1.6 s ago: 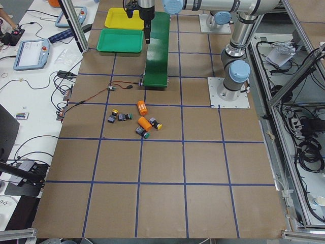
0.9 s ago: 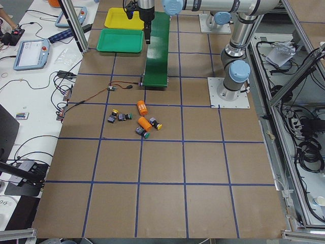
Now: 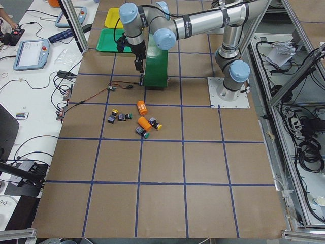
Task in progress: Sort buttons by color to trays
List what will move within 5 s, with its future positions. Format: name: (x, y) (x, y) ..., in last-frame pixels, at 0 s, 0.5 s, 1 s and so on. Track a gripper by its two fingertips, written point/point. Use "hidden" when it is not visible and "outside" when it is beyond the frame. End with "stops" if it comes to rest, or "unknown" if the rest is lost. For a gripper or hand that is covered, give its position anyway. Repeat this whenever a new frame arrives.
orange cylinder with white print: (142, 108) (142, 108) (142, 108) (144, 102) (146, 91) (149, 81) (152, 75) (155, 74) (157, 72) (157, 69) (157, 67)
robot's left gripper: (140, 78)/(145, 66) (138, 100)/(147, 89) (135, 107)/(147, 100) (136, 110)/(148, 105) (137, 106)/(143, 103) (143, 84)/(150, 82) (151, 74)/(158, 73) (150, 72)/(160, 71) (142, 77)/(155, 73) (132, 100)/(143, 91) (126, 118)/(130, 105)

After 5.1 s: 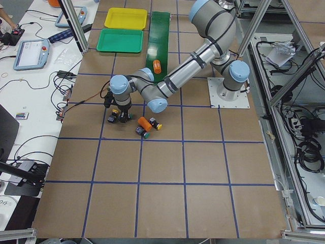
orange cylinder with white print: (157, 67) (157, 65) (157, 63) (157, 61) (158, 59) (158, 57) (158, 55) (158, 54) hidden (158, 50) hidden
green push button: (125, 117) (125, 117) (125, 117) (125, 117) (124, 116) (124, 114) (125, 112) (130, 95) (143, 74) (153, 70) (155, 68)
robot's left gripper: (126, 120)/(129, 107) (125, 121)/(127, 109) (123, 120)/(125, 107) (122, 120)/(124, 107) (122, 120)/(124, 108) (123, 119)/(124, 111) (122, 116)/(123, 110) (126, 100)/(127, 94) (141, 77)/(141, 72) (151, 73)/(151, 68) (152, 74)/(152, 67)

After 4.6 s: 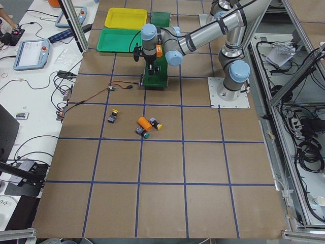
orange cylinder with white print: (158, 50) hidden hidden hidden hidden (158, 42) (158, 41) (158, 40) hidden hidden hidden
green push button: (154, 69) (155, 68) (155, 67) (155, 67) (156, 65) (156, 63) (156, 61) (156, 60) (156, 58) (156, 57) hidden
plain orange cylinder: (145, 124) (145, 124) (145, 124) (145, 124) (145, 124) (145, 124) (145, 124) (145, 114) (146, 95) (147, 80) (151, 72)
robot's left gripper: (152, 74)/(152, 69) (152, 74)/(151, 66) (143, 68)/(144, 57) (143, 93)/(148, 81) (142, 115)/(152, 105) (137, 123)/(148, 114) (138, 125)/(148, 117) (140, 123)/(146, 119) (139, 102)/(147, 99) (145, 78)/(152, 77) (148, 71)/(155, 71)

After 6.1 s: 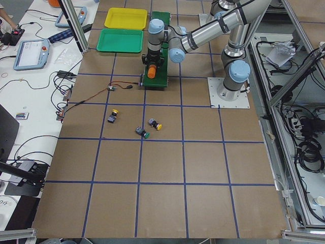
orange cylinder with white print: hidden hidden hidden hidden hidden (160, 25) (160, 23) (160, 22) (160, 21) (161, 19) (161, 18)
green push button: hidden hidden (157, 48) (158, 46) (158, 45) (158, 43) (158, 41) (158, 40) hidden hidden hidden
plain orange cylinder: (152, 71) (152, 69) (153, 67) (153, 65) (153, 63) (153, 61) (154, 59) (154, 57) (154, 56) hidden hidden
yellow push button: (155, 124) (155, 124) (155, 124) (155, 124) (155, 124) (155, 124) (155, 122) (154, 116) (152, 89) (153, 77) (155, 73)
robot's left gripper: (147, 69)/(156, 70) (144, 66)/(156, 68) (142, 79)/(156, 77) (142, 110)/(154, 101) (143, 122)/(150, 111) (148, 127)/(155, 116) (151, 127)/(156, 118) (150, 120)/(153, 115) (147, 92)/(149, 86) (152, 73)/(152, 68) (156, 73)/(156, 68)
robot's right gripper: outside outside outside outside (163, 3)/outside (160, 11)/(160, 4) (157, 21)/(157, 14) (158, 27)/(158, 20) (158, 33)/(157, 26) (157, 39)/(157, 31) (158, 39)/(158, 31)

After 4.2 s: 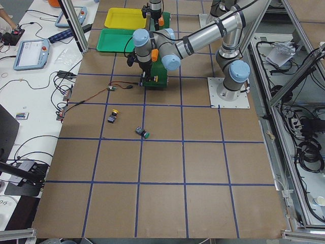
orange cylinder with white print: (160, 20) (161, 19) (161, 18) (161, 16) (161, 15) (161, 13) (161, 12) (161, 11) (161, 10) stops
plain orange cylinder: (154, 55) hidden hidden hidden hidden (155, 47) (155, 45) (155, 44) (155, 42) hidden hidden
yellow push button: (151, 79) (154, 75) (156, 72) (157, 70) (157, 68) (157, 66) (158, 65) (158, 63) (158, 62) hidden hidden
green push button: (142, 132) (142, 132) (142, 132) (142, 132) (142, 132) (142, 132) (142, 133) (142, 134) (142, 120) (145, 96) (149, 86)
robot's left gripper: (148, 80)/(149, 75) (154, 72)/(155, 67) (154, 74)/(155, 69) (146, 73)/(147, 62) (137, 95)/(142, 83) (138, 128)/(145, 116) (138, 137)/(146, 125) (140, 135)/(144, 129) (141, 117)/(143, 112) (147, 87)/(148, 82) (151, 76)/(151, 71)
robot's right gripper: (157, 36)/(157, 29) (157, 39)/(157, 31) (159, 38)/(159, 33) (157, 35)/(157, 32) (144, 28)/(145, 25) (135, 34)/(136, 31) (133, 34)/(134, 31) (133, 35)/(134, 31) (132, 28)/(134, 21) (143, 9)/(145, 2) outside

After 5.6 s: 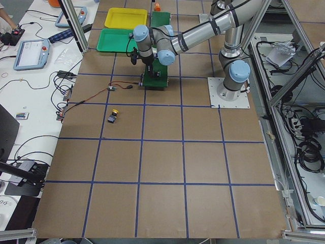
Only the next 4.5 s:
plain orange cylinder: hidden hidden hidden (157, 33) (157, 31) (157, 30) (157, 29) (157, 27) stops
green push button: (154, 74) (154, 73) hidden hidden (155, 67) (155, 65) hidden hidden hidden hidden
yellow push button: (113, 116) (113, 116) (113, 116) (113, 116) (113, 116) (114, 115) (120, 105) (127, 95) (139, 84) (154, 74)
robot's left gripper: (152, 77)/(152, 70) (136, 79)/(138, 68) (114, 99)/(122, 88) (106, 112)/(120, 107) (104, 117)/(119, 115) (107, 118)/(120, 116) (112, 114)/(119, 113) (124, 100)/(129, 95) (138, 83)/(140, 78) (155, 77)/(155, 72)
robot's right gripper: (154, 3)/outside (153, 3)/outside (154, 3)/outside (154, 2)/outside (156, 5)/outside (157, 7)/outside (157, 8)/(159, 0) (155, 15)/(156, 7) (155, 22)/(155, 15) (154, 31)/(155, 24)

